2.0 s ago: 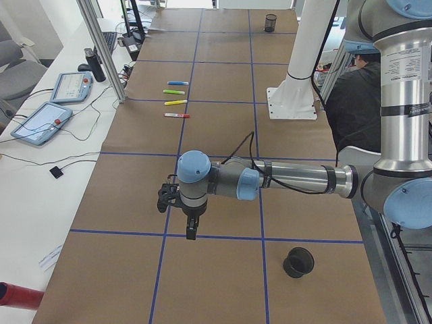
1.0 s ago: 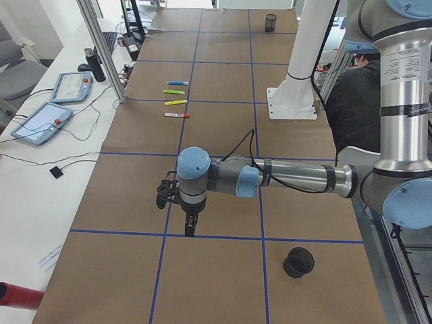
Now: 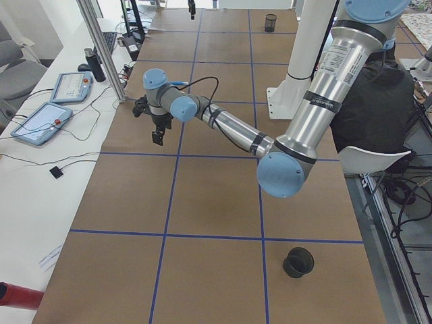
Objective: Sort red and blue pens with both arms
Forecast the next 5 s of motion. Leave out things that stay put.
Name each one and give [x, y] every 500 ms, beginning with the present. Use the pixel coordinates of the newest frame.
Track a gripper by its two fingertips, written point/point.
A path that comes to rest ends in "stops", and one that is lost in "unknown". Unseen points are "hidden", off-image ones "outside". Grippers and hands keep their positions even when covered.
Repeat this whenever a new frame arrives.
robot's left gripper: [161, 145]/[169, 130] [165, 123]/[172, 111] [171, 113]/[175, 102] [174, 115]/[178, 105] [178, 119]/[182, 109] [179, 119]/[182, 112] [181, 112]/[181, 112] [179, 107]/[179, 107] [180, 114]/[182, 107] [181, 117]/[183, 107] [182, 118]/[184, 110]
robot's right gripper: [194, 20]/[192, 14] [191, 30]/[188, 23] [194, 35]/[192, 28] [194, 44]/[192, 37] [189, 47]/[189, 40] stops

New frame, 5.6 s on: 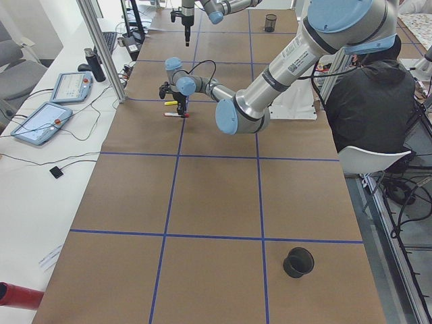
red-capped white marker: [177, 115] [175, 113] [174, 110] [169, 110] [163, 110] [157, 109] stops
robot's left gripper: [183, 118]/[185, 111] [184, 119]/[185, 113] [182, 114]/[183, 112] [174, 110]/[175, 108] [168, 110]/[168, 108] stops
robot's right gripper: [188, 47]/[188, 40] [188, 47]/[188, 40] [188, 47]/[188, 40] [183, 51]/[184, 45] [177, 68]/[178, 60] [177, 80]/[177, 72] [180, 86]/[181, 77] [181, 87]/[182, 79] [182, 87]/[183, 80] stops

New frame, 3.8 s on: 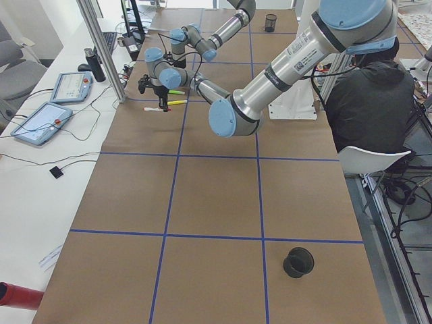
red-capped white marker: [157, 109] [157, 110] [157, 110] [160, 116] [172, 140] [184, 163] [199, 188] [223, 216] [246, 244] [263, 265] hidden
blue marker: hidden hidden hidden hidden hidden hidden [185, 36] [193, 23] [201, 10] [207, 1] [211, 0]
robot's left gripper: [166, 112]/[166, 110] [166, 112]/[166, 110] [166, 112]/[166, 110] [167, 114]/[167, 112] [176, 129]/[176, 126] [194, 161]/[195, 158] [209, 196]/[210, 193] [232, 228]/[232, 224] [249, 257]/[250, 252] [288, 263]/[286, 258] [316, 247]/[312, 243]
robot's right gripper: [182, 87]/[183, 80] [182, 87]/[183, 80] [182, 86]/[183, 82] [182, 83]/[182, 82] [178, 73]/[178, 72] [182, 57]/[182, 55] [191, 37]/[191, 35] [198, 16]/[197, 15] [207, 2]/[206, 1] outside outside

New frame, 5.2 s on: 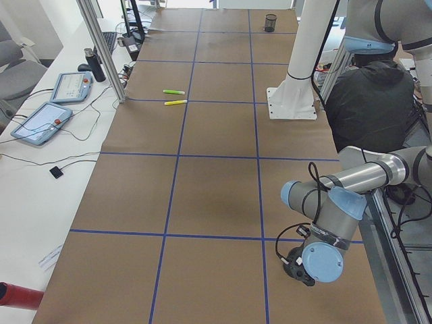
blue marker: [212, 0] hidden hidden hidden hidden hidden [257, 3] [270, 3] [273, 5] [273, 11] [271, 19]
robot's left gripper: [318, 239]/[314, 236] [318, 235]/[314, 233] [316, 236]/[312, 234] [316, 238]/[304, 233] [303, 245]/[279, 231] [265, 251]/[246, 230] [245, 246]/[229, 222] [234, 241]/[220, 216] [227, 237]/[214, 211] stops
robot's right gripper: outside outside outside outside outside [245, 0]/outside [263, 2]/[263, 2] [275, 2]/[276, 1] [279, 4]/[279, 3] stops

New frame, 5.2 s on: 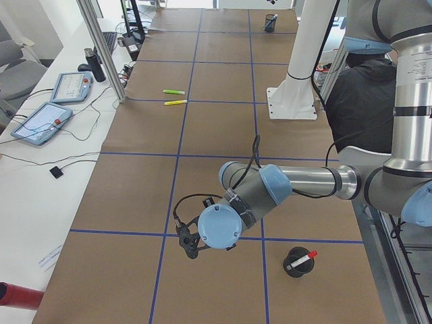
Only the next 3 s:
robot's left gripper: [225, 235]/[212, 209] [217, 236]/[208, 209] [203, 245]/[196, 219] [186, 240]/[183, 214] [187, 231]/[185, 206] [188, 233]/[186, 209] [188, 233]/[186, 209]
robot's right gripper: [275, 6]/[278, 2] [257, 7]/[259, 2] [234, 8]/[237, 2] [219, 7]/[221, 1] [213, 6]/[215, 2] stops

